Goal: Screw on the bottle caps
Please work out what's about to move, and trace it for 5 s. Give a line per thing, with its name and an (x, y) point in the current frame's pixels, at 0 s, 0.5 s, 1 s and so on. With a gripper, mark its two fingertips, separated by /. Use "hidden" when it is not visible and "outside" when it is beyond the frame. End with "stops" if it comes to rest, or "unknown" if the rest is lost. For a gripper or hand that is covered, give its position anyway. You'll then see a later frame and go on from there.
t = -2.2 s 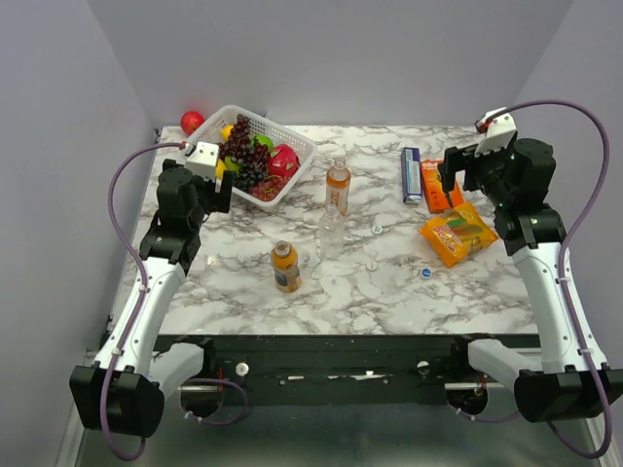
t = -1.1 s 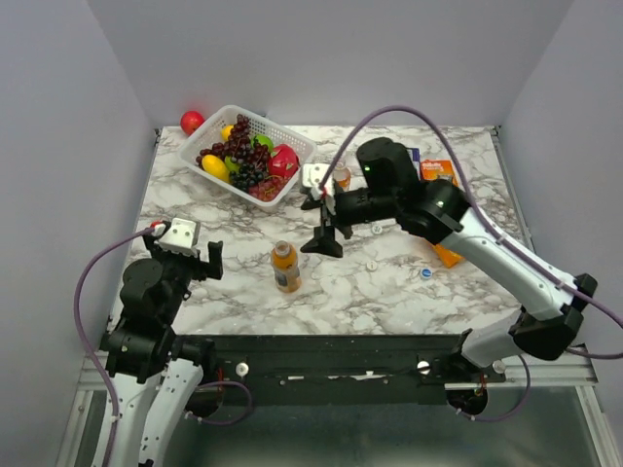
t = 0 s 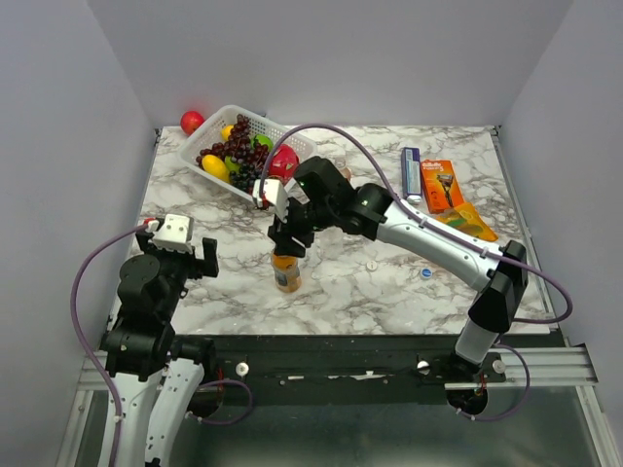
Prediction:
short orange juice bottle: (285, 268) (285, 268) (285, 257) (284, 249) (281, 245) (281, 245) (279, 244) (272, 243) (267, 234) stops
robot's left gripper: (175, 232)/(215, 239) (183, 228)/(222, 237) (240, 244)/(264, 271) (265, 243)/(281, 272) (283, 244)/(295, 274) (289, 241)/(299, 270) (292, 246)/(298, 264) (283, 243)/(293, 260) (268, 228)/(282, 241) (264, 240)/(278, 253) (265, 240)/(279, 253)
robot's right gripper: (274, 253)/(278, 233) (277, 251)/(278, 243) (277, 225)/(277, 224) (280, 221)/(280, 220) (278, 220)/(278, 219) (277, 221)/(277, 221) (276, 225)/(278, 215) (351, 206)/(364, 177) (389, 276)/(388, 251) (375, 270)/(370, 251) (373, 273)/(369, 258)

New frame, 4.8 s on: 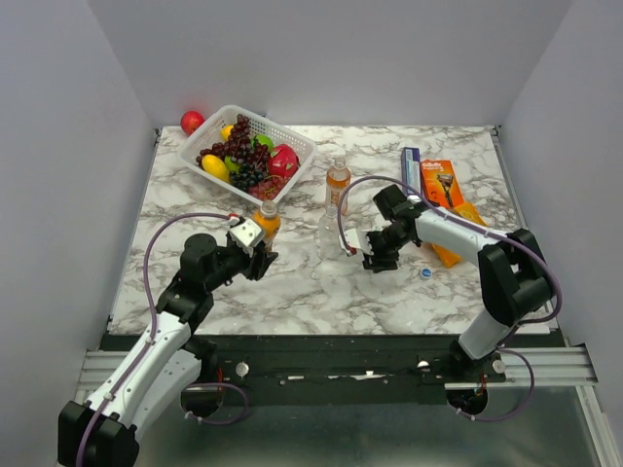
short orange juice bottle: (265, 231) (266, 231) (275, 240) (290, 254) (305, 269) (316, 275) (324, 274) (326, 274) (326, 275) (325, 278) (323, 279)
robot's left gripper: (264, 239)/(278, 253) (265, 240)/(279, 253) (265, 240)/(279, 253) (267, 240)/(280, 253) (303, 266)/(310, 284) (330, 280)/(333, 299) (338, 271)/(341, 291) (338, 271)/(341, 291) (338, 272)/(340, 292) (336, 274)/(338, 294) (332, 273)/(335, 292)
robot's right gripper: (374, 272)/(369, 255) (372, 274)/(368, 261) (371, 272)/(367, 261) (371, 272)/(369, 264) (379, 247)/(378, 236) (360, 246)/(357, 234) (349, 254)/(343, 243) (347, 269)/(339, 258) stops

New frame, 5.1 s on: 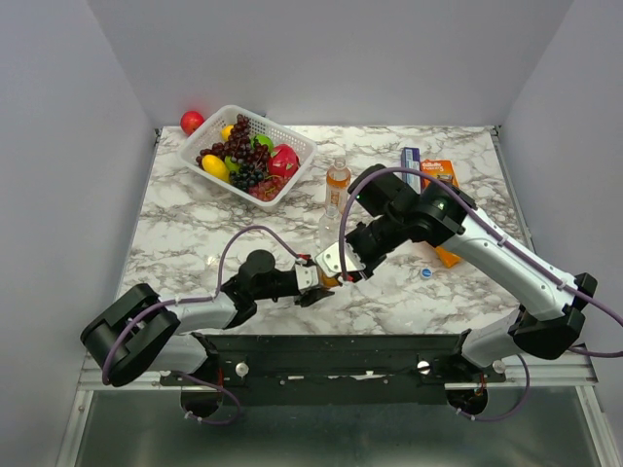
short orange juice bottle: (322, 279) (322, 276) (320, 274) (320, 268) (318, 263) (317, 255) (327, 261) (332, 272) stops
white bottle cap: hidden hidden hidden hidden hidden hidden (345, 250) (349, 267) (350, 267) (350, 269) hidden
robot's left gripper: (332, 272)/(336, 291) (331, 266)/(336, 284) (324, 265)/(331, 282) (319, 264)/(327, 279) (313, 262)/(323, 277) (318, 243)/(328, 257) (330, 259)/(337, 275) (334, 274)/(336, 291) stops
robot's right gripper: (344, 270)/(337, 260) (343, 268)/(337, 258) (339, 272)/(335, 262) (334, 260)/(335, 249) (332, 254)/(336, 246) (323, 249)/(336, 233) (344, 246)/(346, 213) (366, 274)/(351, 246) (361, 276)/(344, 257) (360, 276)/(345, 260) (358, 275)/(348, 265)

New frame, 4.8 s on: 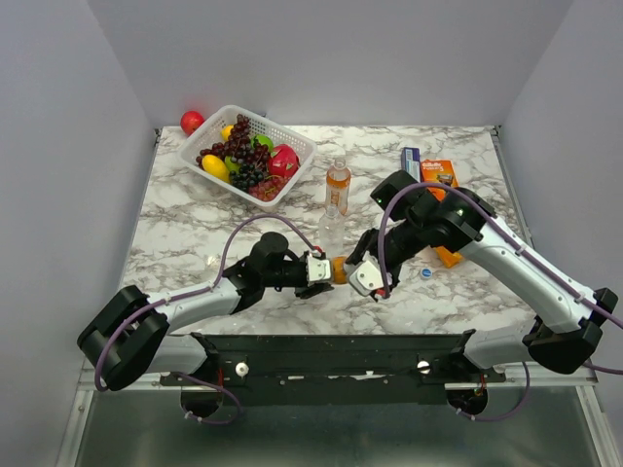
short orange juice bottle: (331, 270) (331, 271) (320, 255) (328, 261) (333, 270) (335, 273) (335, 273) (318, 254) (308, 241) (317, 254) (324, 270)
white bottle cap: hidden hidden hidden (348, 253) (351, 262) (354, 267) hidden (328, 232) (326, 229) (338, 244) (346, 265)
robot's left gripper: (332, 269)/(334, 287) (330, 270)/(333, 287) (300, 254)/(308, 268) (316, 253)/(323, 268) (330, 281)/(332, 298) (333, 281)/(333, 298) (333, 279)/(333, 296) (307, 256)/(315, 271) (282, 241)/(292, 254) (300, 255)/(307, 270) (314, 269)/(318, 285)
robot's right gripper: (360, 278)/(347, 264) (356, 272)/(349, 262) (337, 247)/(339, 240) (325, 208)/(327, 197) (377, 282)/(365, 259) (367, 276)/(355, 258) (360, 272)/(354, 263) (337, 247)/(336, 238) (330, 238)/(333, 236) (348, 232)/(346, 213) (356, 272)/(345, 251)

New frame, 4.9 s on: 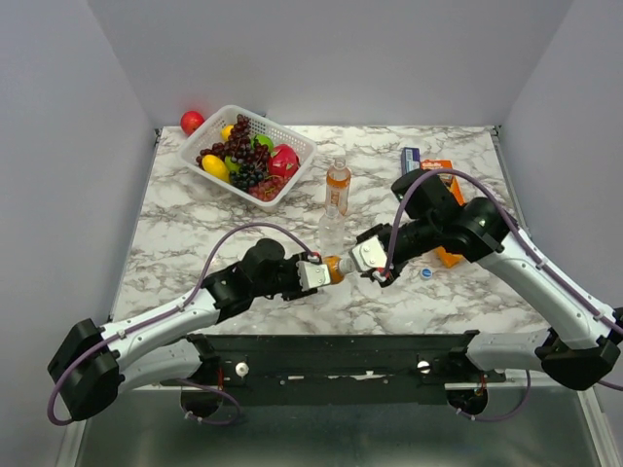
short orange juice bottle: (324, 270) (325, 270) (326, 268) (318, 247) (316, 239) (325, 245) (361, 238) (405, 218) (421, 190) (420, 194) (419, 198)
white bottle cap: (347, 265) (346, 265) hidden hidden (328, 220) (340, 227) hidden hidden hidden hidden hidden
robot's left gripper: (312, 268)/(316, 285) (315, 269)/(318, 286) (318, 267)/(321, 283) (300, 243)/(310, 256) (312, 247)/(321, 261) (312, 246)/(329, 273) (295, 245)/(314, 273) (290, 240)/(310, 266) (293, 231)/(313, 257) stops
robot's right gripper: (361, 274)/(350, 253) (353, 271)/(343, 254) (345, 265)/(341, 258) (330, 232)/(331, 225) (329, 234)/(330, 222) (329, 231)/(330, 225) (385, 237)/(388, 230) (415, 197)/(420, 192) (427, 172)/(433, 167) (429, 169)/(435, 164) (428, 183)/(434, 178)

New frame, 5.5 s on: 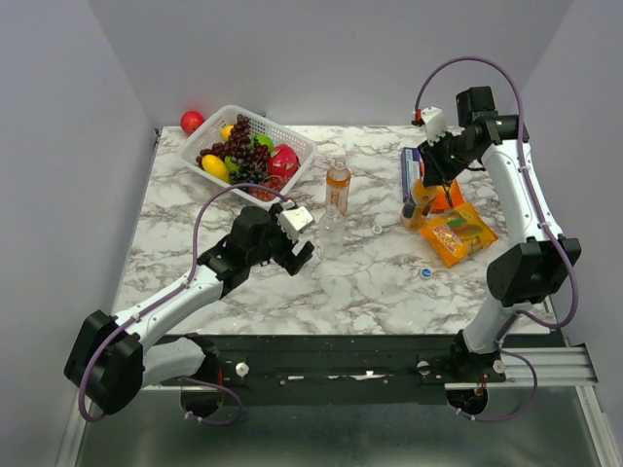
clear plastic bottle: (331, 233) (331, 233) (331, 233) (331, 233) (331, 233) (331, 233) (331, 233) (330, 233) (325, 232) (321, 229) (319, 227)
robot's left gripper: (292, 229)/(312, 254) (292, 230)/(312, 255) (292, 230)/(312, 255) (293, 230)/(313, 256) (287, 231)/(307, 256) (259, 224)/(284, 245) (249, 222)/(275, 242) (272, 221)/(293, 244) (308, 226)/(324, 253) (323, 227)/(336, 253) (326, 234)/(335, 252)
robot's right gripper: (427, 183)/(432, 178) (425, 181)/(432, 176) (423, 183)/(431, 177) (420, 183)/(431, 175) (415, 163)/(429, 151) (340, 211)/(346, 192) (322, 217)/(328, 200) (326, 214)/(329, 207) (324, 207)/(325, 199) (321, 210)/(322, 202) (323, 212)/(327, 197)

